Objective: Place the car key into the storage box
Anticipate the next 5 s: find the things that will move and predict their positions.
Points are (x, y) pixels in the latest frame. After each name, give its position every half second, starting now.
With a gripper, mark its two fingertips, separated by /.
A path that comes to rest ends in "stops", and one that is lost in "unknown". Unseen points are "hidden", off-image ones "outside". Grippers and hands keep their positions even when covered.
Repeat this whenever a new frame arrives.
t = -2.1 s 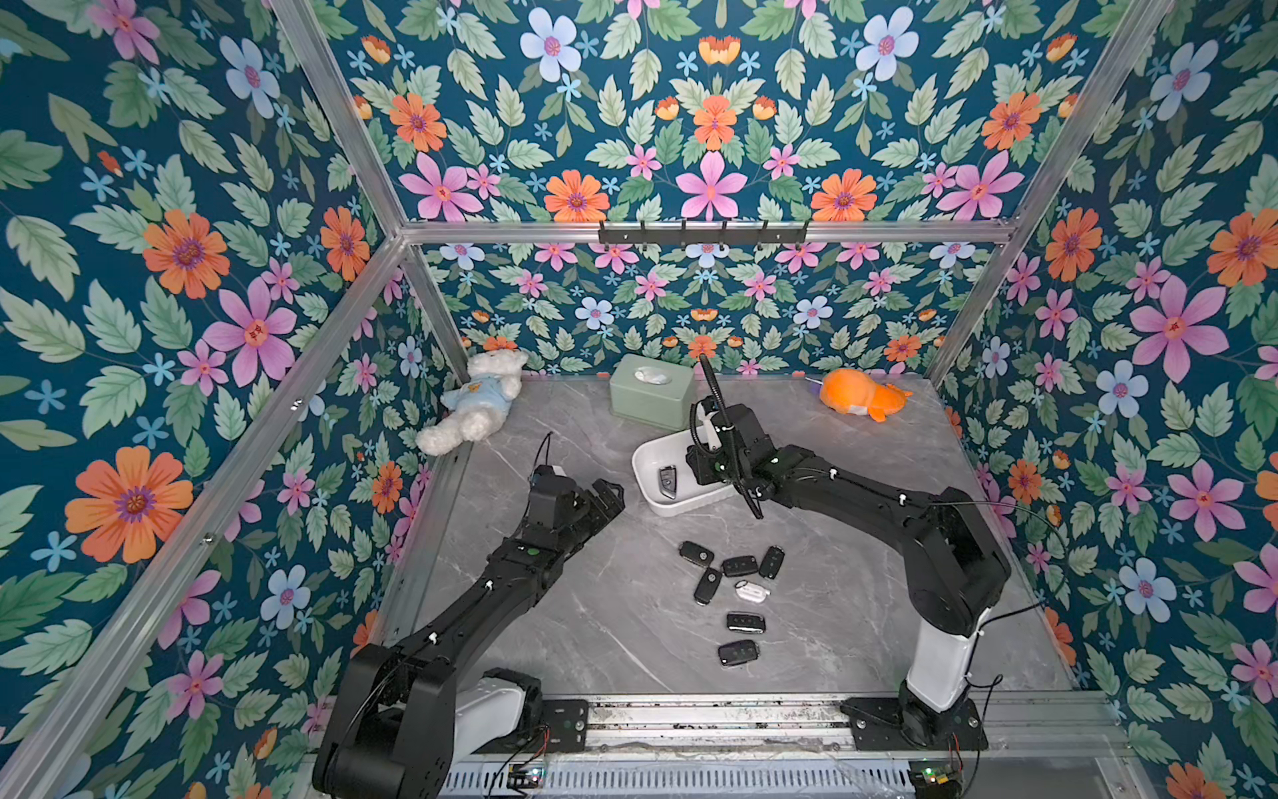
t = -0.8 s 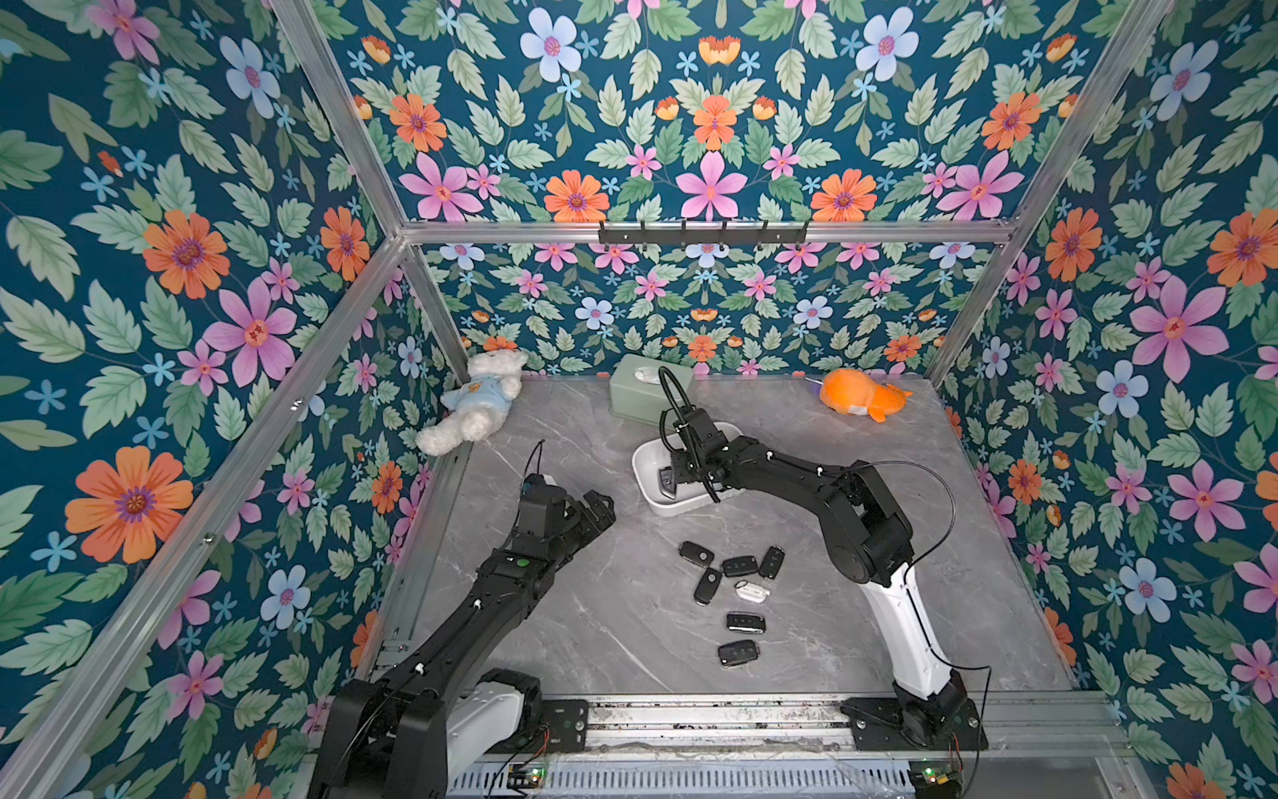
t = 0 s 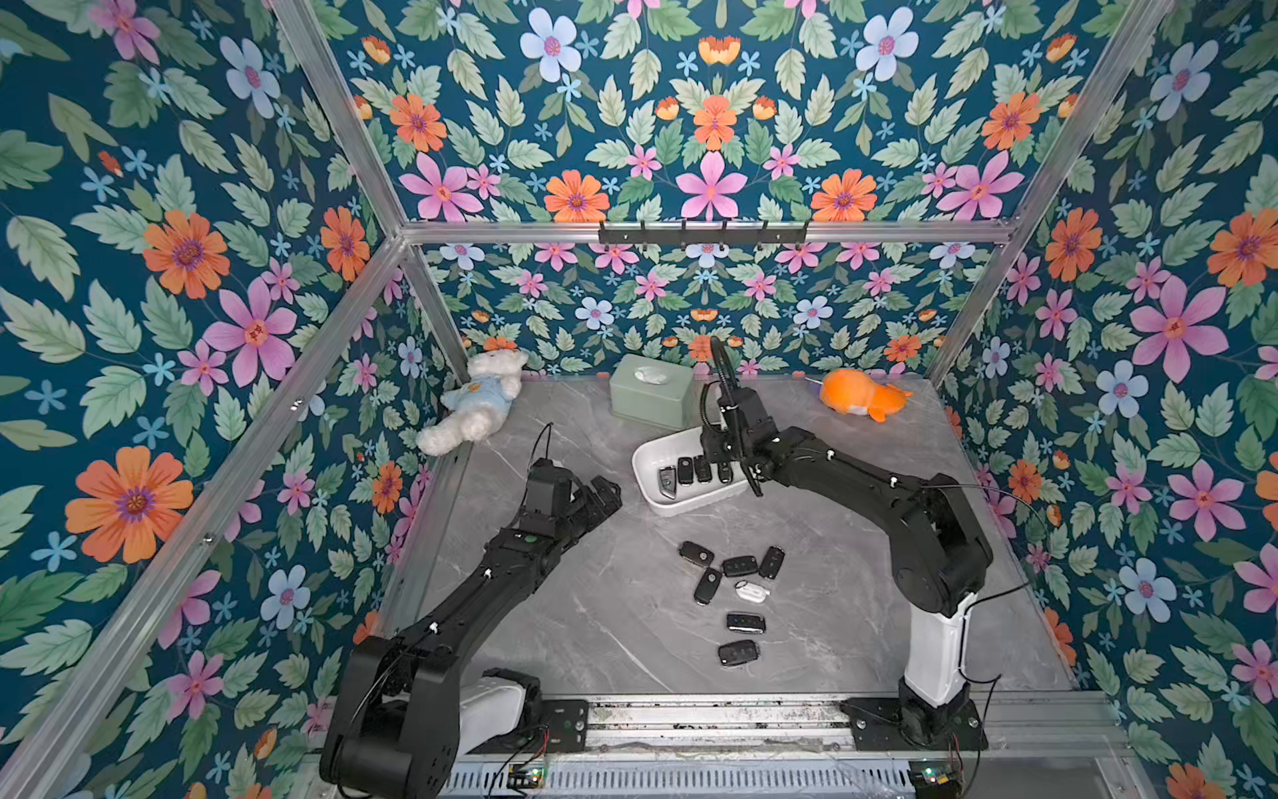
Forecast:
robot's left gripper: (584, 516)/(618, 488) (595, 509)/(628, 483) (595, 505)/(629, 480) (594, 508)/(628, 483) (594, 508)/(628, 483) (593, 511)/(628, 487) (600, 516)/(636, 495) (629, 522)/(672, 514) (625, 528)/(668, 519) stops
robot's right gripper: (703, 437)/(727, 435) (740, 443)/(765, 444) (739, 441)/(759, 440) (744, 444)/(754, 444) (751, 453)/(756, 452) (765, 464)/(770, 464) (765, 456)/(789, 460) (774, 506)/(801, 518) (763, 544)/(788, 559) (761, 553)/(786, 568) (759, 556)/(780, 566)

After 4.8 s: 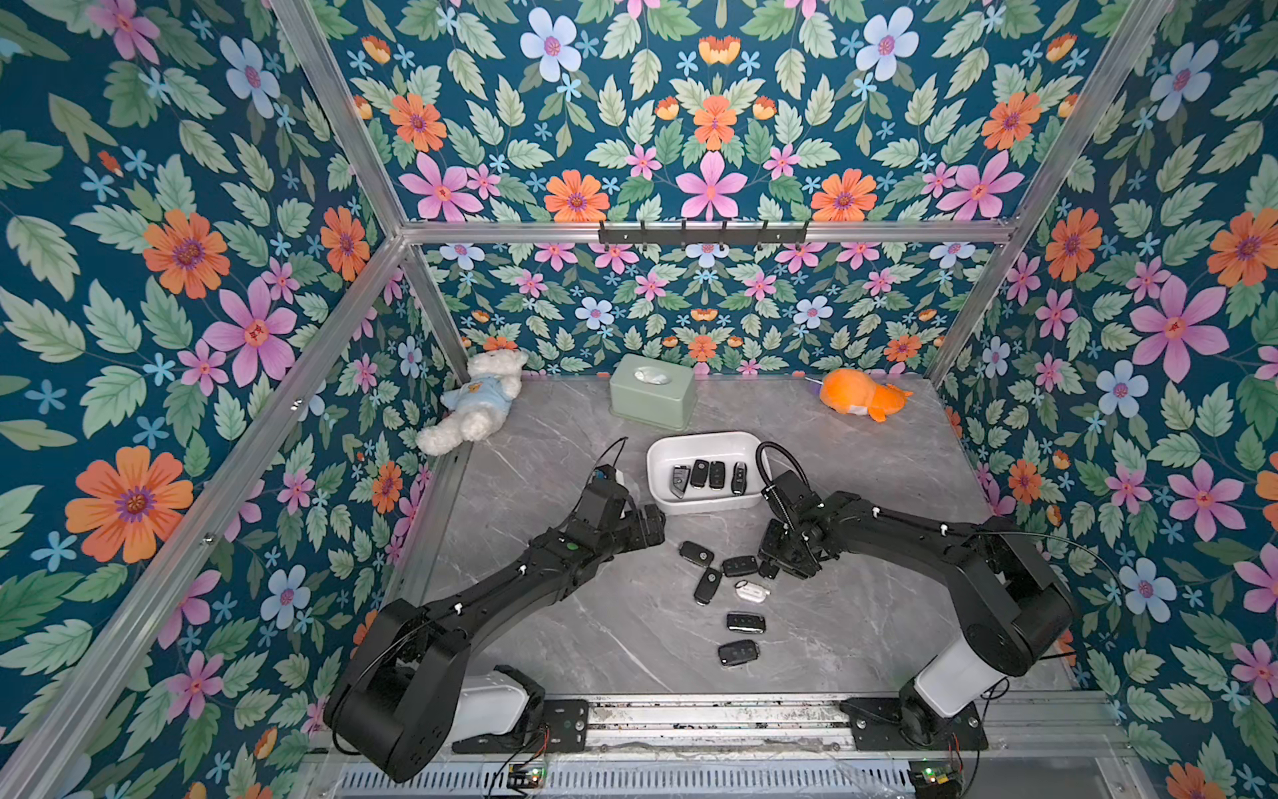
black car key: (771, 563) (771, 562) (775, 545) (778, 485) (748, 447) (736, 454) stops
robot's left gripper: (620, 527)/(663, 518) (616, 528)/(660, 518) (613, 525)/(658, 514) (608, 518)/(652, 505) (599, 522)/(642, 506) (597, 524)/(639, 508) (595, 526)/(638, 510) (595, 523)/(638, 509) (615, 538)/(655, 518) (642, 560)/(678, 529) (665, 563)/(694, 526)
robot's right gripper: (761, 556)/(783, 568) (763, 559)/(779, 566) (767, 538)/(784, 545) (774, 468)/(790, 475) (742, 433)/(758, 437) (728, 451)/(743, 452) (725, 459)/(741, 460) (720, 438)/(743, 441) (741, 443)/(785, 452) (766, 469)/(805, 482) (770, 484)/(807, 495)

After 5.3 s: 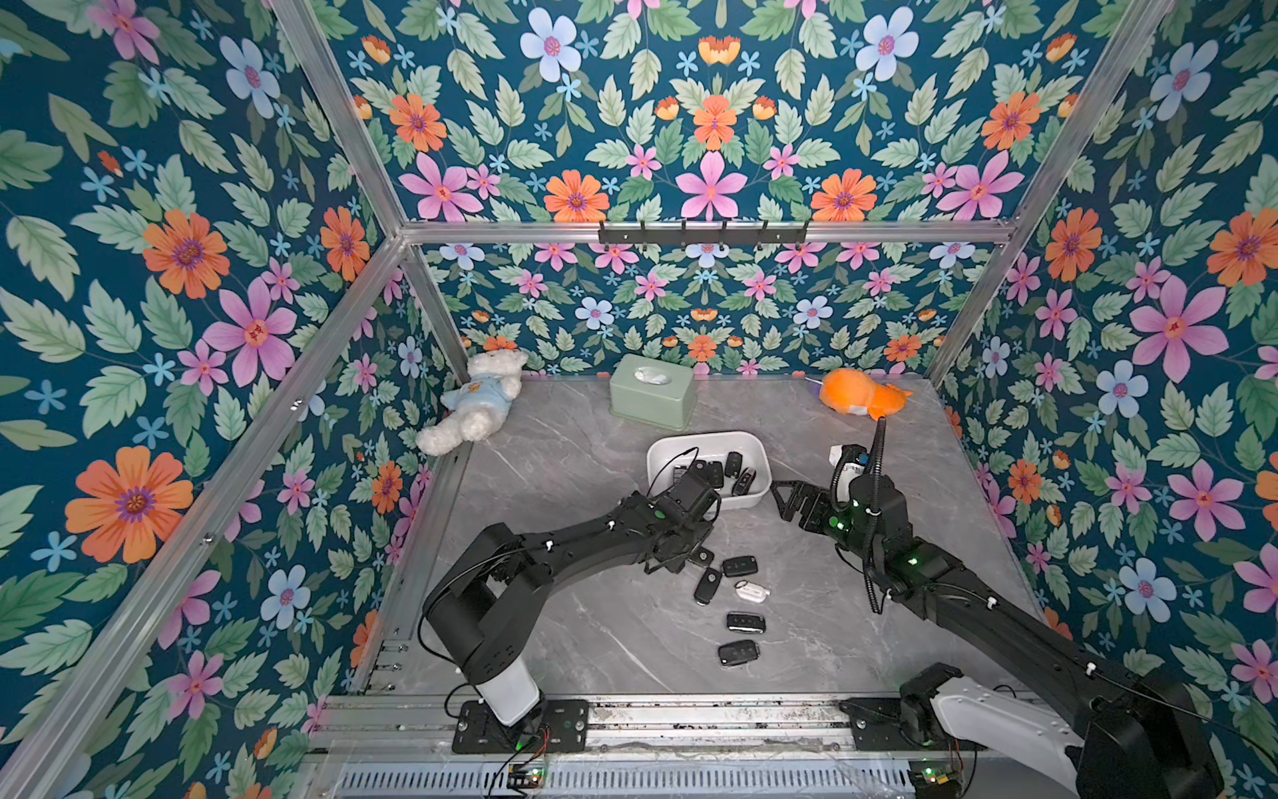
black car key: (695, 553) (695, 553) (691, 557) (683, 556) (670, 552) (654, 510) (653, 469) (679, 472) (680, 476) stops
robot's left gripper: (682, 555)/(700, 531) (690, 560)/(707, 537) (691, 571)/(707, 550) (694, 568)/(702, 556) (674, 555)/(683, 541) (631, 514)/(642, 502) (645, 466)/(659, 458) (676, 474)/(691, 468) (677, 485)/(691, 481) (675, 490)/(692, 485) (674, 467)/(700, 459)

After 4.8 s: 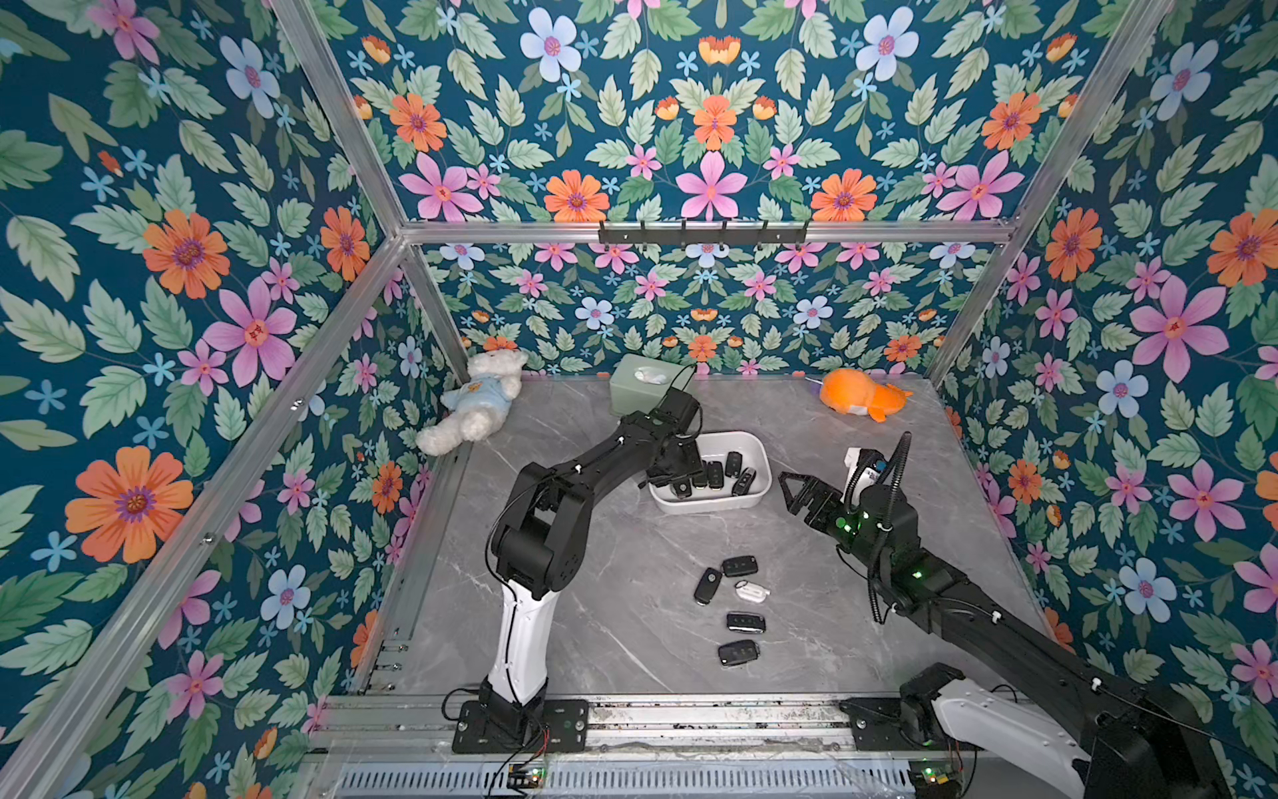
black car key: (739, 565) (739, 565) (739, 565) (735, 563) (726, 558) (717, 553) (709, 553) (708, 553) (707, 553) (706, 553) (702, 528)
robot's left gripper: (674, 478)/(698, 470) (666, 469)/(698, 458) (643, 494)/(684, 479) (621, 520)/(662, 504) (620, 522)/(660, 505) (620, 521)/(660, 504) (619, 522)/(659, 505) (615, 524)/(655, 506) (614, 526)/(654, 508) (613, 527)/(653, 509) (591, 521)/(631, 499)
robot's right gripper: (781, 476)/(812, 492) (761, 507)/(792, 526) (744, 534)/(772, 556) (731, 545)/(758, 568) (720, 541)/(747, 564) (704, 533)/(732, 550) (692, 540)/(724, 553) (687, 536)/(717, 546) (694, 544)/(717, 549) (698, 545)/(715, 548) (676, 537)/(693, 540)

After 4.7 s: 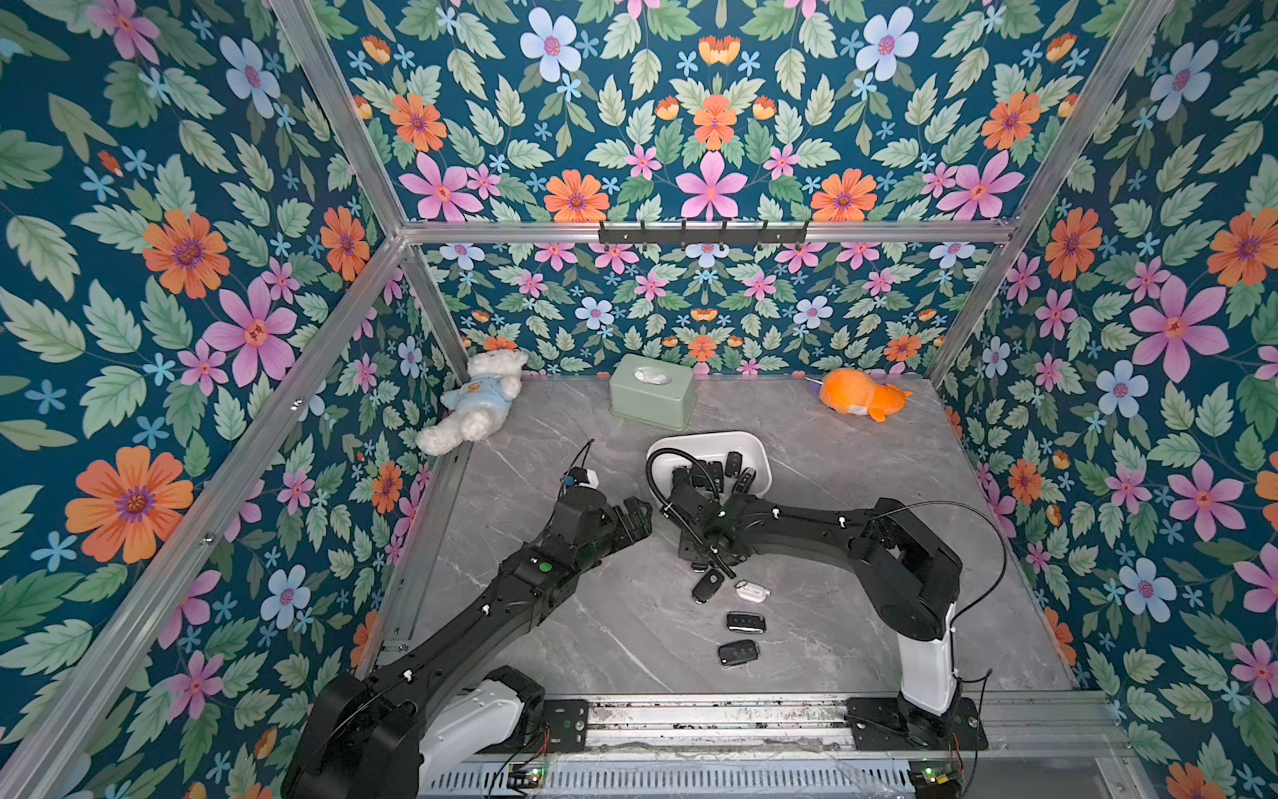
black car key: (705, 553) (700, 516) (706, 480) (721, 459) (727, 463) stops
robot's left gripper: (609, 526)/(649, 507) (588, 521)/(628, 498) (606, 516)/(645, 494) (622, 517)/(658, 497) (624, 519)/(662, 501) (625, 523)/(663, 506) (624, 526)/(662, 508) (622, 524)/(662, 508) (630, 522)/(677, 520) (655, 530)/(701, 544) (681, 556)/(720, 581)
robot's right gripper: (693, 546)/(711, 549) (671, 527)/(687, 530) (698, 468)/(713, 471) (716, 449)/(732, 449) (736, 456)/(753, 455) (731, 460)/(747, 459) (725, 462)/(742, 461) (722, 440)/(747, 440) (740, 451)/(784, 460) (776, 487)/(807, 507) (783, 508)/(808, 531)

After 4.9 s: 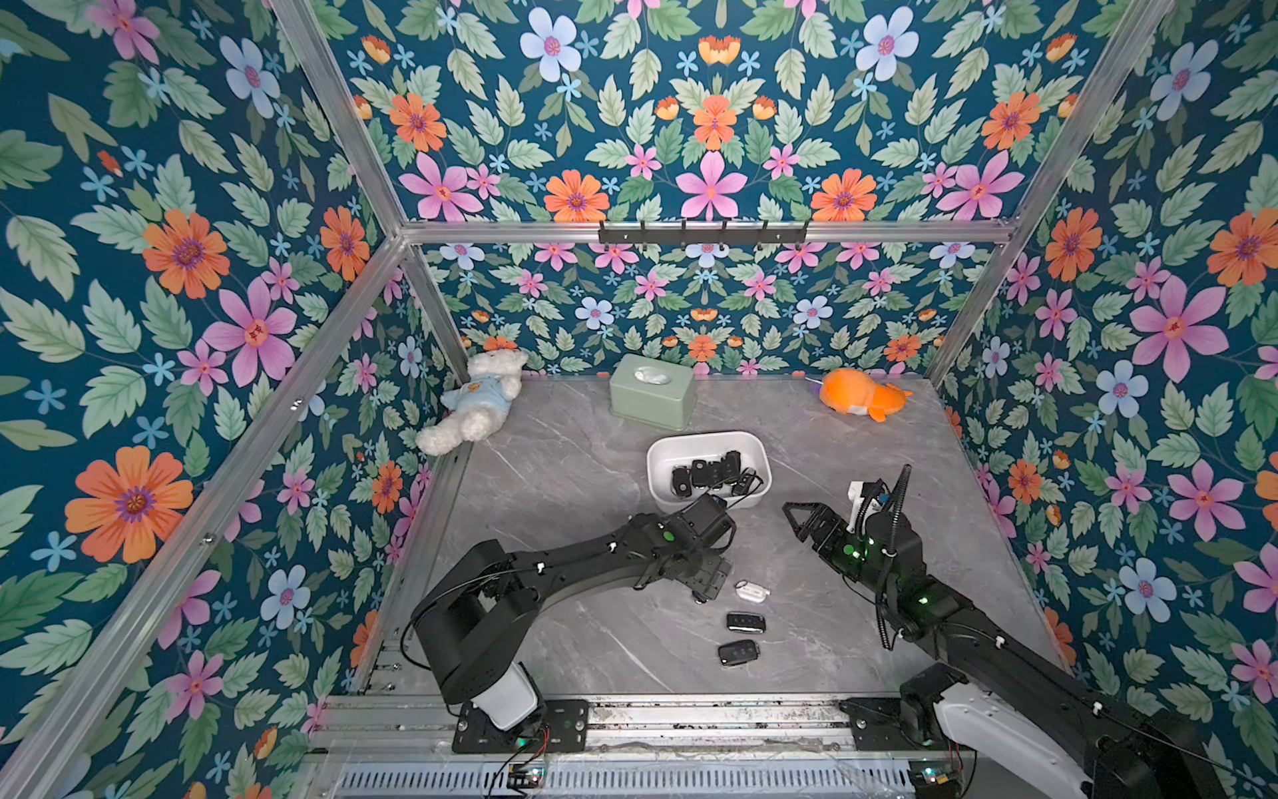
black car key: (707, 585) (709, 587) (711, 589) (710, 587) (708, 576) (704, 531) (700, 486) (706, 466) (710, 471) stops
robot's left gripper: (678, 554)/(719, 579) (689, 566)/(722, 590) (694, 578)/(720, 598) (703, 580)/(717, 591) (701, 572)/(716, 583) (696, 528)/(712, 536) (695, 465)/(712, 469) (697, 455)/(712, 456) (698, 465)/(714, 465) (699, 469)/(714, 469) (694, 460)/(719, 461)
robot's right gripper: (784, 507)/(809, 530) (782, 514)/(804, 538) (781, 513)/(803, 538) (782, 512)/(804, 537) (781, 512)/(803, 538) (773, 506)/(795, 532) (766, 501)/(786, 528) stops

